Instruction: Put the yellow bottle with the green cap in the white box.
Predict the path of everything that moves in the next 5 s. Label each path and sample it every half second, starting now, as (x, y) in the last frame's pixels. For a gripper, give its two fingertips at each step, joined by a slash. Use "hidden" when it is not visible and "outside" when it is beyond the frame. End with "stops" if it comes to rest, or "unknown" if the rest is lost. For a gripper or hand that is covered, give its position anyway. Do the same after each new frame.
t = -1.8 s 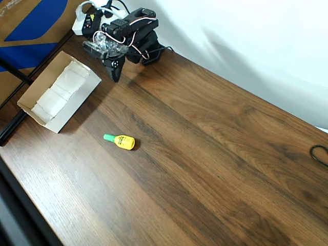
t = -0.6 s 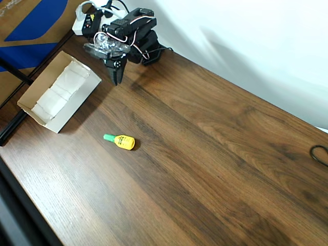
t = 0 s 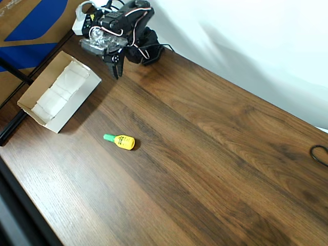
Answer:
gripper: (99, 86)/(102, 87) (99, 92)/(105, 94) (96, 102)/(104, 104) (93, 119)/(100, 122) (85, 137)/(94, 140) (94, 144)/(105, 147) (92, 150)/(105, 153) (93, 150)/(105, 153) (96, 149)/(108, 152) (96, 145)/(109, 148) (93, 143)/(105, 146)

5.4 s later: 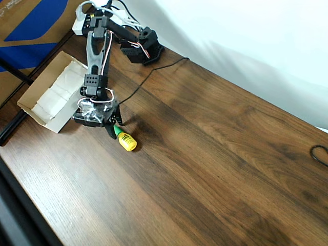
yellow bottle with green cap: (126, 139) (132, 127) (128, 127) (104, 113) (80, 99) (75, 96) (69, 92) (64, 90) stops
gripper: (104, 148)/(118, 151) (104, 149)/(108, 149) (98, 148)/(102, 148) (53, 118)/(56, 120) (40, 97)/(42, 99) (30, 78)/(31, 81) (31, 69)/(30, 72) (30, 68)/(29, 74) (32, 76)/(32, 76) (57, 71)/(57, 71) (83, 79)/(83, 79)

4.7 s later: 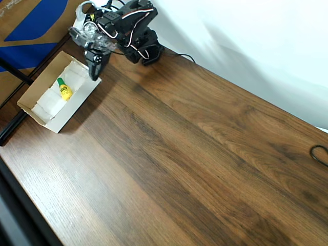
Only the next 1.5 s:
gripper: (68, 74)/(68, 74) (89, 84)/(89, 84) (99, 87)/(99, 87) (100, 87)/(100, 87)

